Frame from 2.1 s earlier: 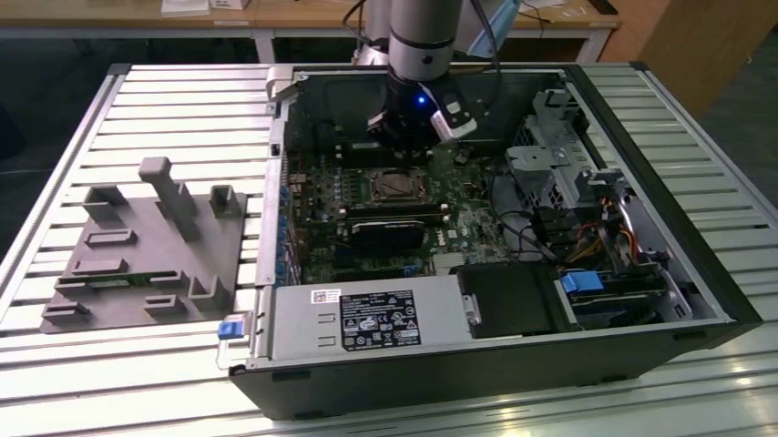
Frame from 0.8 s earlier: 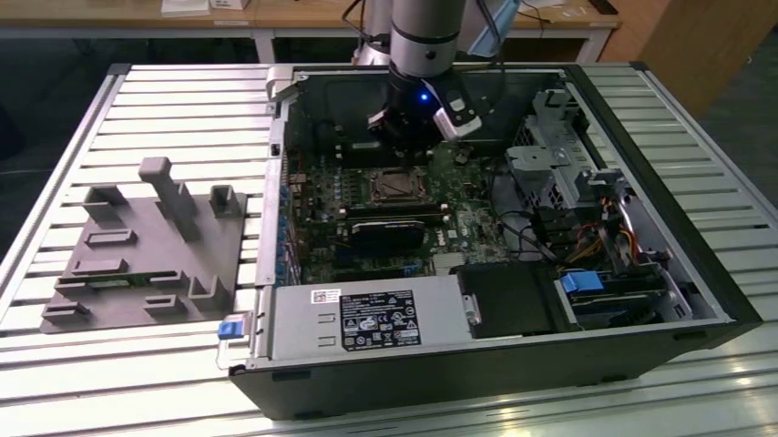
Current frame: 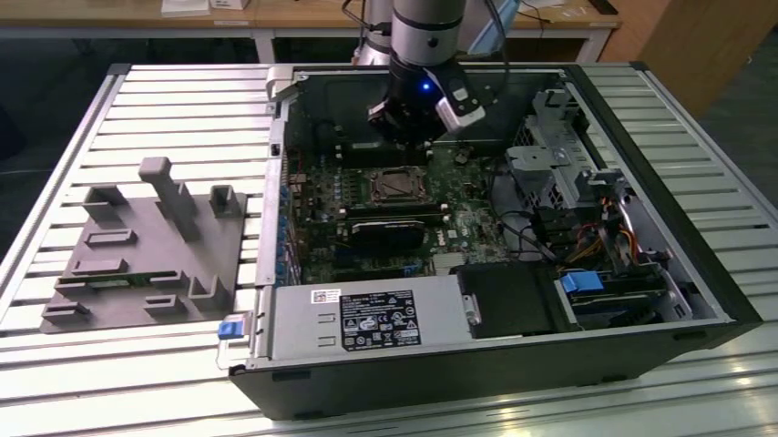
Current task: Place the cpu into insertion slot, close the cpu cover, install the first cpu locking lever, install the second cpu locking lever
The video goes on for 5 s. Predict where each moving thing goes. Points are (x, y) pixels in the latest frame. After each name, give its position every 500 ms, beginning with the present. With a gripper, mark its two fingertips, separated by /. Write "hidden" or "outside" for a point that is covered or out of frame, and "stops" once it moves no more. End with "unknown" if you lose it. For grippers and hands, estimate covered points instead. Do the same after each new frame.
gripper: (407, 165)/(407, 165) (408, 172)/(408, 172) (410, 178)/(409, 178) (409, 182)/(409, 182) (410, 187)/(410, 187) (411, 190)/(410, 190) (411, 195)/(411, 195) (400, 196)/(400, 196) (390, 197)/(390, 197) stops

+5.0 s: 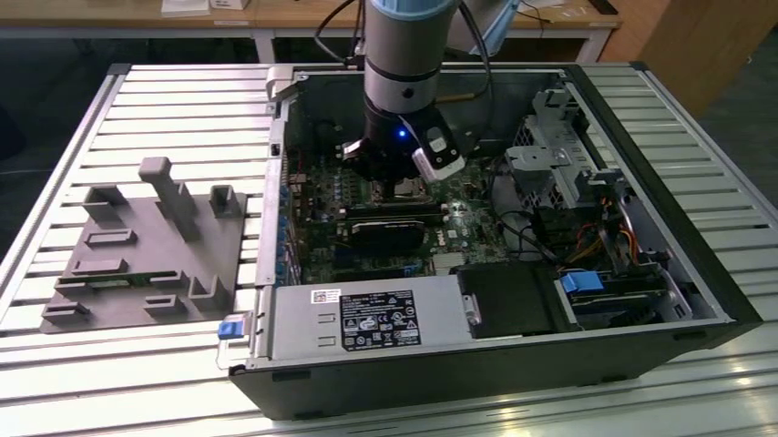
gripper: (388, 199)/(388, 199) (388, 201)/(387, 201) (385, 203)/(385, 203) (383, 204)/(383, 204) (383, 206)/(382, 206) (383, 207)/(382, 208) (382, 206)/(382, 206) (381, 207)/(381, 207) stops

